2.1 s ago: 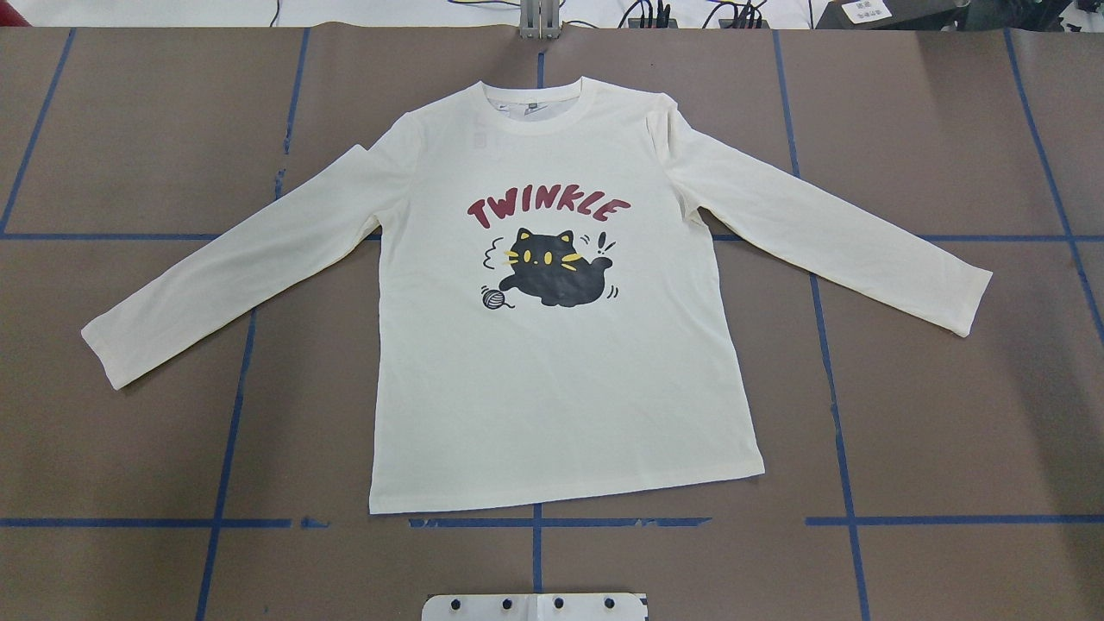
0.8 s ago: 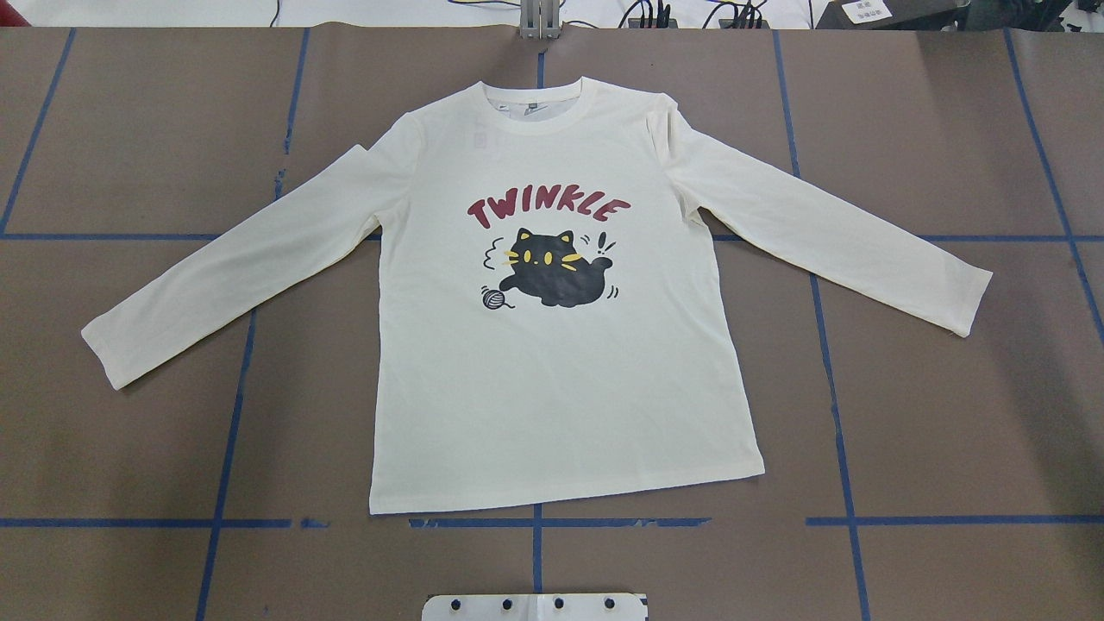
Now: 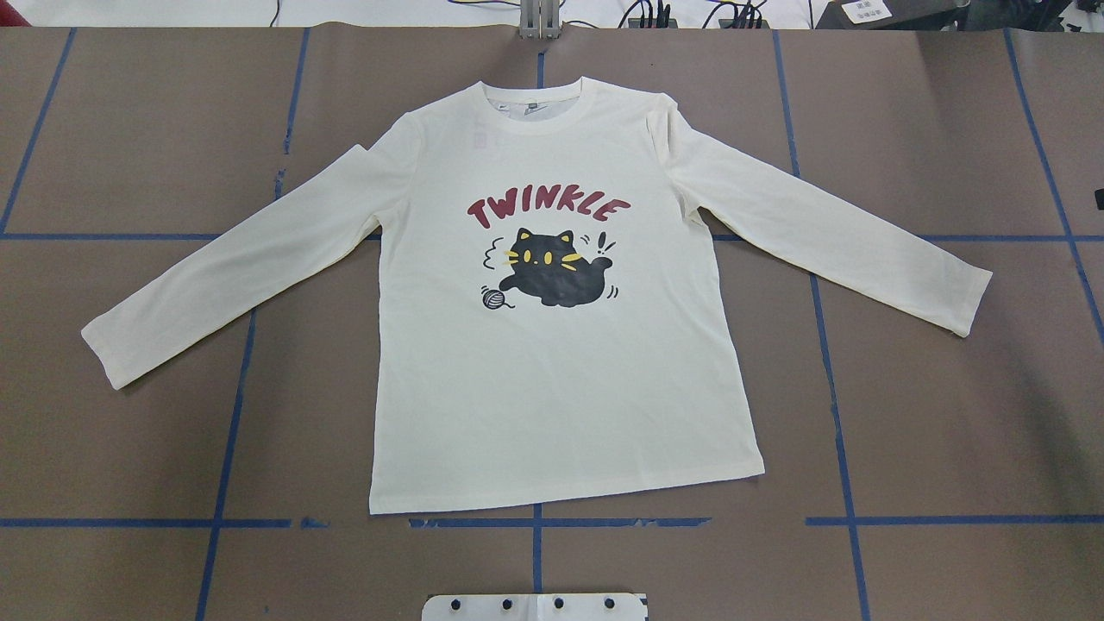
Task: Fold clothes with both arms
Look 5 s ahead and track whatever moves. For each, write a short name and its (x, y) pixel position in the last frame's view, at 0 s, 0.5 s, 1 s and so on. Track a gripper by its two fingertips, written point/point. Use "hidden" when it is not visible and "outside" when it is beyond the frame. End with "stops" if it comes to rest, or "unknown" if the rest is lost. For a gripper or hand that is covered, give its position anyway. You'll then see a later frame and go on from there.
white long-sleeve cat shirt: (545, 291) (545, 291) (545, 291) (545, 291) (545, 291) (545, 291) (545, 290) (533, 290) (523, 291) (517, 295) (512, 299)
robot's right gripper: (1098, 201)/outside (1008, 237)/(1064, 233) (979, 265)/(1015, 265) (970, 276)/(1002, 275) (963, 271)/(992, 270) (972, 266)/(973, 266) (937, 228)/(938, 228) (825, 144)/(826, 144) (647, 68)/(648, 68) (492, 100)/(493, 100) (412, 129)/(413, 130)

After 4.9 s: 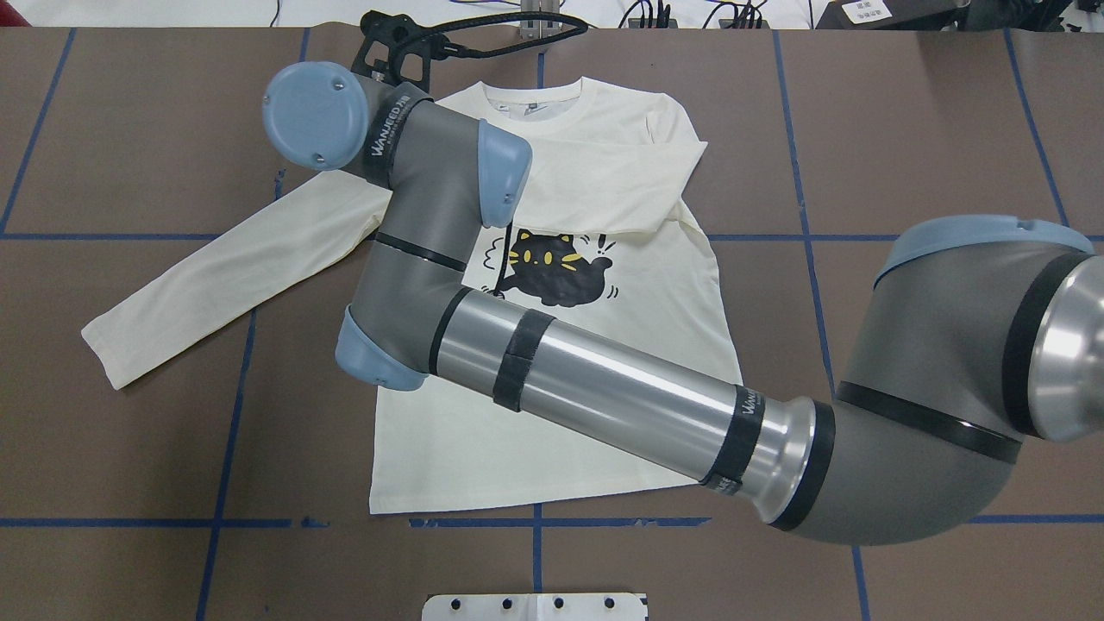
robot's left gripper: outside outside outside outside outside outside/(2, 284) (26, 309)/(73, 348) (64, 335)/(109, 376) (87, 348)/(126, 384) (98, 352)/(135, 387) (117, 361)/(127, 370)
robot's right gripper: (427, 130)/(428, 131) (389, 128)/(399, 132) (381, 93)/(444, 107) (494, 23)/(575, 27) (777, 57)/(854, 42) (985, 138)/(1053, 114) (1048, 188)/outside (1053, 191)/outside stops

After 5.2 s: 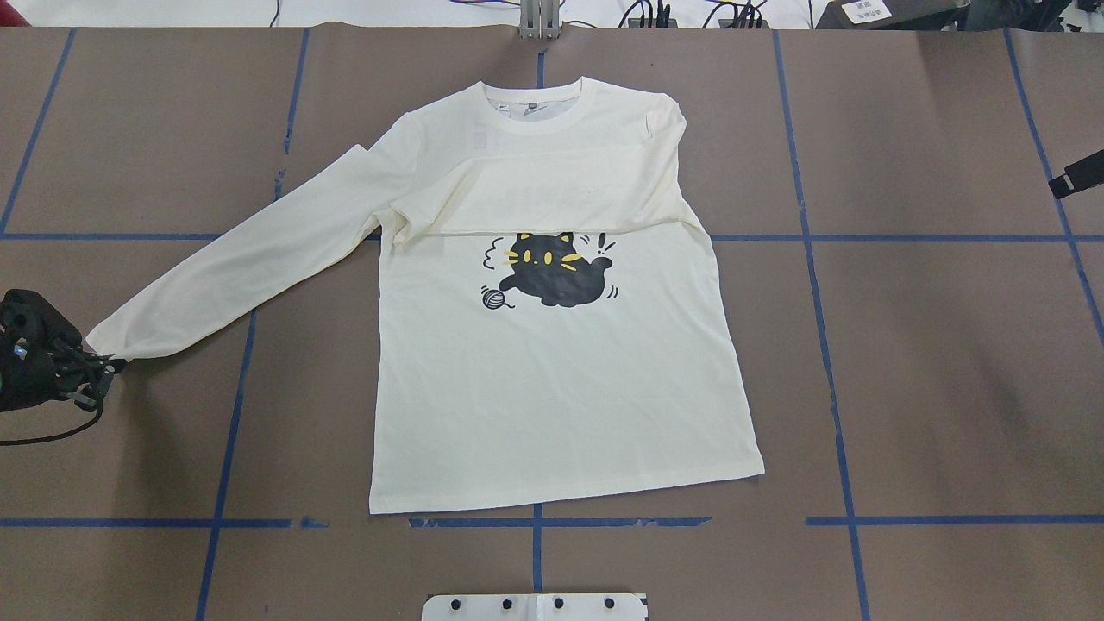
white long-sleeve cat shirt: (512, 300) (520, 299) (529, 299) (538, 300) (544, 301) stops
robot's left gripper: (122, 362)/(125, 365) (157, 294)/(159, 296) (273, 183)/(274, 184) (424, 104)/(426, 104) (579, 131)/(581, 131) (631, 186)/(633, 186) (626, 180)/(665, 190) (564, 152)/(628, 167) (408, 134)/(466, 165) (276, 131)/(332, 168) (259, 139)/(318, 169)
robot's right gripper: (1056, 190)/outside (1057, 191)/outside (1058, 191)/outside (1058, 190)/outside (1066, 185)/outside (1068, 184)/outside (1066, 182)/outside (1035, 164)/(1102, 144) (848, 149)/(918, 139) (669, 173)/(738, 166) (618, 180)/(678, 173)

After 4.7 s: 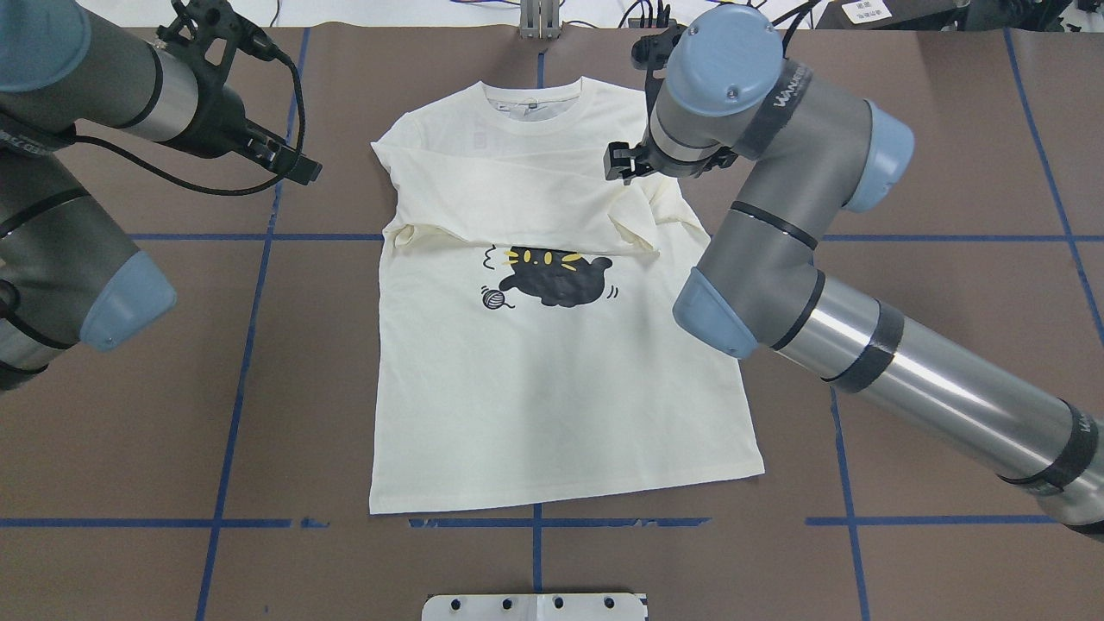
robot's left gripper: (260, 136)/(316, 172) (264, 138)/(324, 163) (268, 134)/(327, 159) (269, 132)/(328, 159) (269, 133)/(328, 159) (270, 133)/(328, 159) (270, 133)/(329, 159) (271, 132)/(329, 159) (272, 132)/(331, 157) (282, 166)/(344, 181) (326, 295)/(390, 291)
robot's right gripper: (629, 178)/(692, 171) (621, 182)/(680, 175) (621, 196)/(673, 188) (607, 221)/(654, 211) (618, 232)/(661, 213) (629, 238)/(666, 218) (637, 241)/(671, 220) (686, 207)/(712, 191) (692, 196)/(738, 178) (701, 226)/(766, 239) (730, 316)/(784, 343)

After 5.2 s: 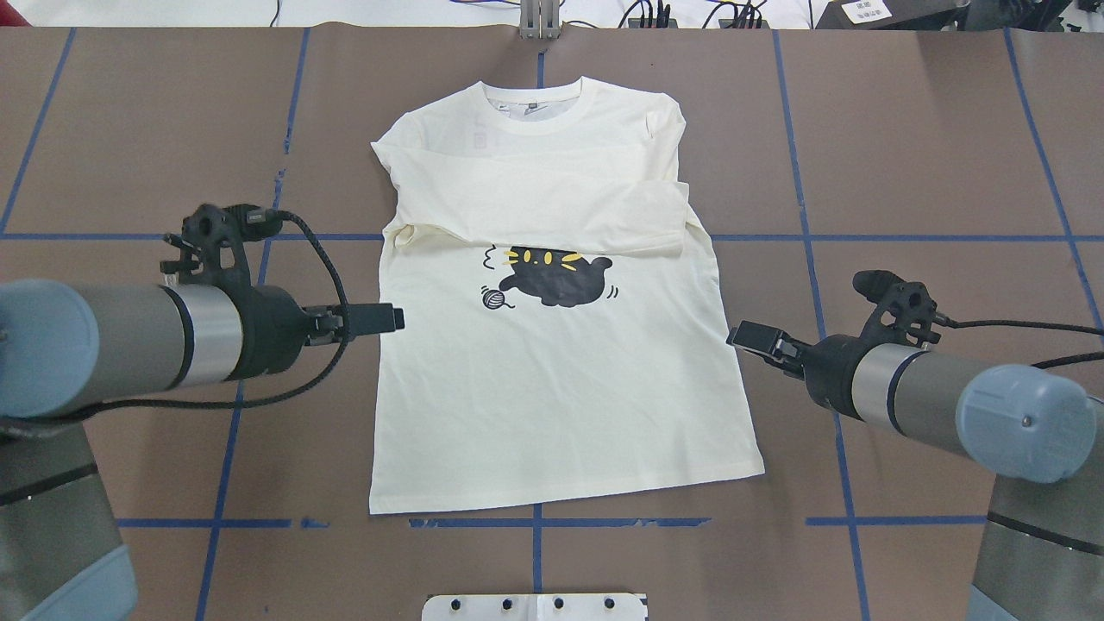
robot's left gripper: (339, 334)/(403, 325) (371, 435)/(410, 417) (382, 478)/(418, 461) (373, 490)/(408, 474) (362, 495)/(396, 480) (364, 499)/(397, 485) (371, 499)/(397, 488) (377, 498)/(393, 491) (376, 499)/(392, 492) (381, 497)/(385, 495) (386, 493)/(387, 493)
robot's right gripper: (732, 337)/(784, 366) (733, 348)/(782, 383) (741, 356)/(786, 394) (746, 357)/(790, 396) (747, 357)/(790, 395) (747, 356)/(790, 395) (747, 356)/(790, 395) (746, 356)/(790, 394) (746, 356)/(790, 394) (746, 356)/(790, 395) (747, 368)/(788, 405)

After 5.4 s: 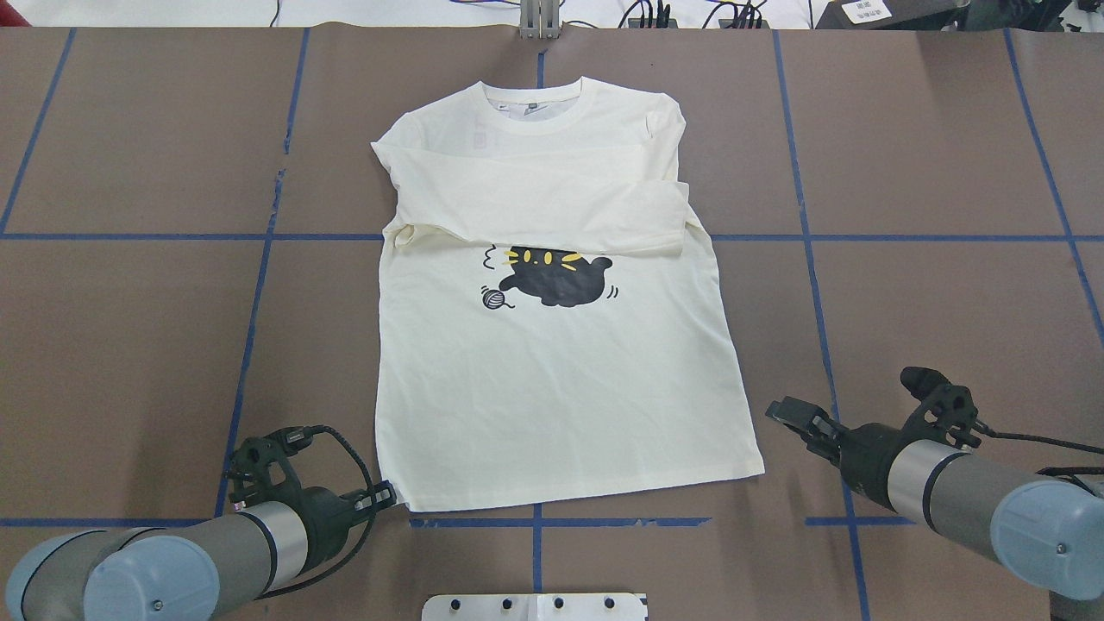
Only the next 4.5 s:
white long-sleeve cat shirt: (550, 304) (550, 304) (550, 304) (550, 304) (551, 304) (551, 308) (547, 325) (543, 340) (537, 294) (542, 279)
robot's left gripper: (392, 490)/(393, 490) (393, 484)/(394, 484) (395, 483)/(396, 482) (395, 483)/(396, 483) (395, 483)/(396, 483) (393, 487)/(394, 487) (332, 487)/(334, 486) (319, 392)/(321, 392) (336, 276)/(337, 275) (341, 224)/(343, 224)
robot's right gripper: (769, 409)/(808, 441) (763, 444)/(794, 468) (742, 449)/(775, 472) (741, 452)/(765, 468) (750, 458)/(753, 460) (755, 440)/(757, 441) (807, 445)/(810, 446) (788, 388)/(790, 389) (720, 226)/(722, 227) (704, 147)/(706, 148)

